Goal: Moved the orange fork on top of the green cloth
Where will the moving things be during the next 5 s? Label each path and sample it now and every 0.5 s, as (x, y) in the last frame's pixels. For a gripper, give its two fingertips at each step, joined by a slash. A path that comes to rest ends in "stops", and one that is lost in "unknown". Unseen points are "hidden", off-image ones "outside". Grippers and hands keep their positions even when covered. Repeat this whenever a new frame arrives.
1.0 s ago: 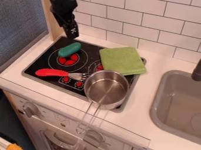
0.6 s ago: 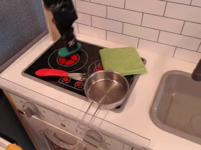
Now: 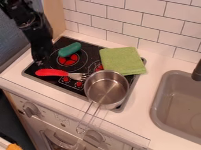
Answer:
fork with orange-red handle: (61, 74) (61, 74) (61, 74) (61, 73) (66, 67) (76, 54) (91, 50) (98, 56) (99, 61) stops
black robot gripper: (41, 68)/(46, 62) (45, 76)/(52, 69) (49, 79)/(54, 72) (52, 79)/(56, 73) (58, 74)/(62, 68) (70, 62)/(73, 56) (87, 57)/(88, 52) (97, 64)/(98, 58) (98, 70)/(98, 64) (97, 70)/(97, 62) (96, 56)/(93, 50)

